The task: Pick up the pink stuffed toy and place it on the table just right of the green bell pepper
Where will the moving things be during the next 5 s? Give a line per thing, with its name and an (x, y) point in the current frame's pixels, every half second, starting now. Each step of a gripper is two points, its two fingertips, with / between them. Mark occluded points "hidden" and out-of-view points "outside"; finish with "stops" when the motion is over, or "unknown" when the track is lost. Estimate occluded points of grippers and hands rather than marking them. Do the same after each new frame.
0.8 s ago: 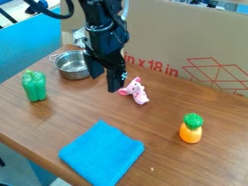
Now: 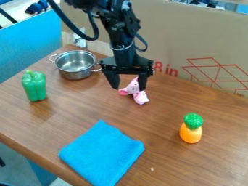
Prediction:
pink stuffed toy: (135, 91) (135, 91) (135, 91) (134, 91) (134, 92) (131, 71) (106, 83) (80, 95) (65, 103) stops
black robot gripper: (116, 88)/(142, 90) (120, 95)/(146, 94) (124, 101)/(150, 98) (124, 106)/(144, 103) (130, 106)/(139, 106) (119, 85)/(125, 87) (93, 94)/(99, 97) (67, 103)/(73, 107) (49, 108)/(60, 115) (69, 93)/(84, 108) (81, 84)/(98, 103)

